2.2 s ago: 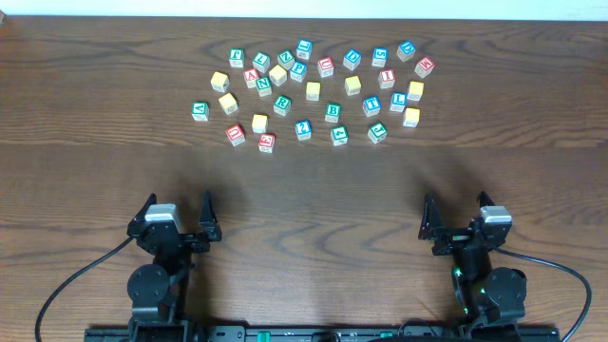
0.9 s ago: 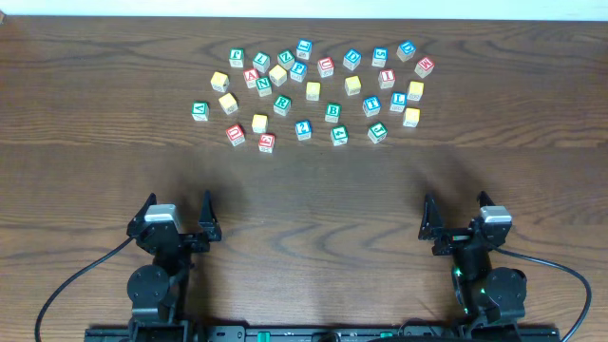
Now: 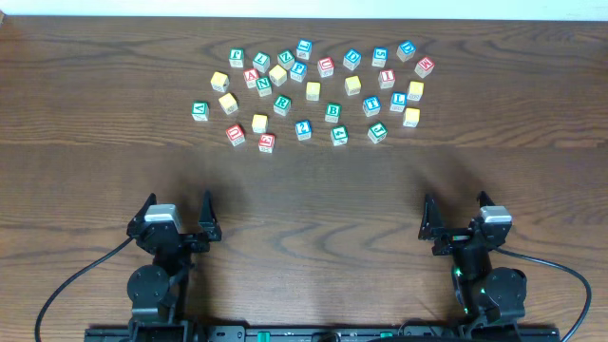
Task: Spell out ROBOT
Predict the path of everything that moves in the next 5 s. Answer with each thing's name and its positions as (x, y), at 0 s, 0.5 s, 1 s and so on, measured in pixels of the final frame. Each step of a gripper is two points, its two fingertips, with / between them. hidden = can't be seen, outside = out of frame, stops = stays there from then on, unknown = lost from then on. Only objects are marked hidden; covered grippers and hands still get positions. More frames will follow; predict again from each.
robot's left gripper: (155, 197)/(205, 193) (155, 197)/(205, 193) (155, 197)/(205, 193) (154, 196)/(205, 192) (148, 169)/(201, 166) (170, 112)/(220, 112) (231, 67)/(275, 76) (256, 74)/(295, 86) (264, 89)/(296, 102) (271, 98)/(287, 104) (271, 99)/(287, 104)

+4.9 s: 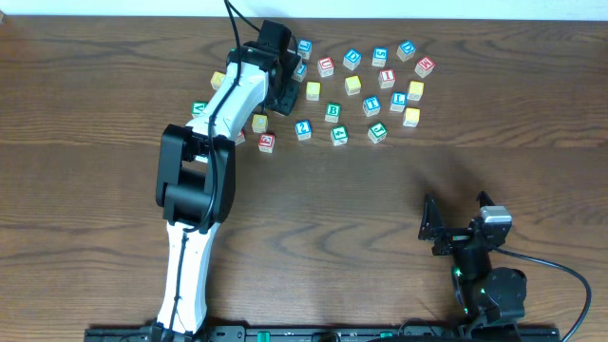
green letter R block: hidden hidden hidden hidden (264, 147) (272, 179) hidden hidden hidden (273, 181) (273, 181)
robot's left gripper: (271, 98)/(287, 104) (272, 99)/(288, 105) (276, 102)/(285, 105) (264, 80)/(276, 82) (255, 146)/(268, 146) (264, 177)/(275, 177) (266, 182)/(277, 181) (265, 181)/(279, 181) (263, 181)/(281, 181) (262, 157)/(285, 158) (264, 138)/(289, 139)

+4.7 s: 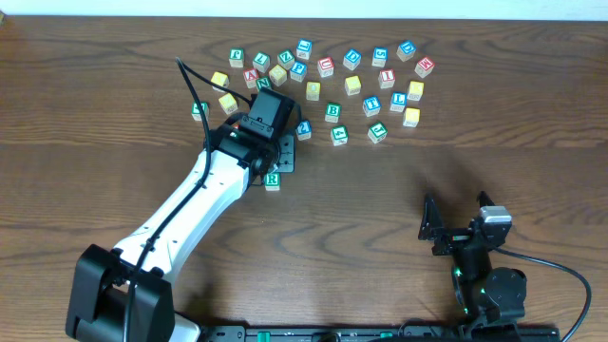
yellow letter O block: (313, 91) (313, 91) (313, 91) (313, 91) hidden hidden hidden hidden (301, 153) (299, 166) (296, 180)
robot's left gripper: (263, 152)/(286, 153) (262, 120)/(287, 121) (284, 73)/(311, 75) (294, 75)/(326, 78) (296, 82)/(327, 85) (301, 82)/(321, 85) (303, 86)/(313, 87) (292, 79)/(305, 80) (294, 150)/(306, 150) (293, 170)/(304, 169) (290, 174)/(301, 174)

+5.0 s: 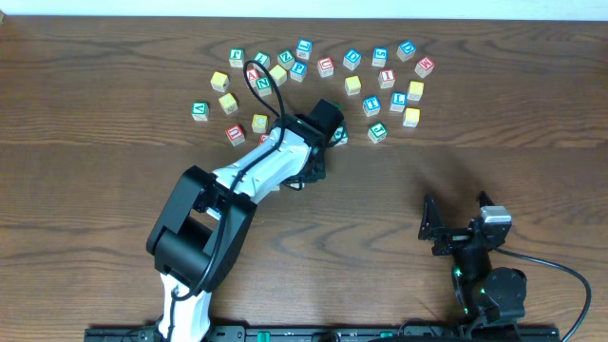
green letter B block: (333, 112) (333, 112) (333, 112) (333, 112) (333, 112) hidden hidden hidden hidden (319, 170) (319, 173)
robot's left gripper: (290, 174)/(301, 174) (284, 177)/(304, 177) (291, 118)/(314, 119) (306, 94)/(333, 100) (321, 99)/(349, 108) (319, 102)/(341, 110) (327, 105)/(341, 110) (329, 105)/(339, 108) (314, 104)/(327, 105) (315, 167)/(327, 167) (313, 175)/(324, 174)

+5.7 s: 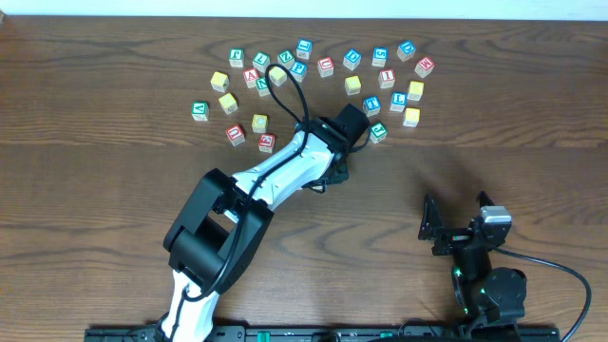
robot's left gripper: (309, 176)/(326, 174) (306, 146)/(327, 146) (208, 137)/(232, 135) (164, 136)/(194, 133) (144, 137)/(197, 133) (144, 137)/(197, 133) (143, 128)/(196, 125) (116, 130)/(169, 125) (109, 133)/(162, 126) stops

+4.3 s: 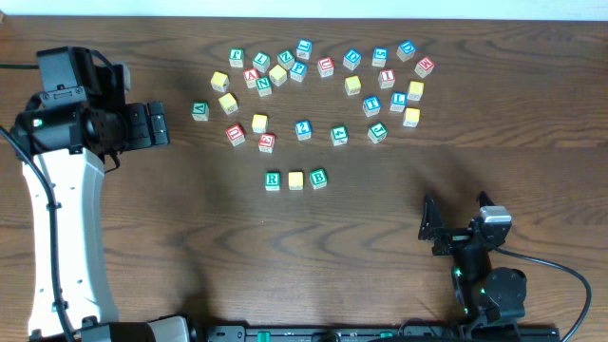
yellow letter O block: (352, 85) (352, 85) (352, 85) (352, 85) (352, 85) (352, 85) hidden hidden hidden (369, 112) (348, 149)
robot's right gripper: (432, 194)/(480, 193) (432, 194)/(480, 193) (426, 193)/(474, 187) (409, 104)/(458, 96) (353, 48)/(396, 38) (339, 75)/(368, 67) (336, 78)/(360, 73) (345, 79)/(357, 77) (353, 84)/(360, 83) (365, 90)/(374, 89) (344, 158)/(352, 156)

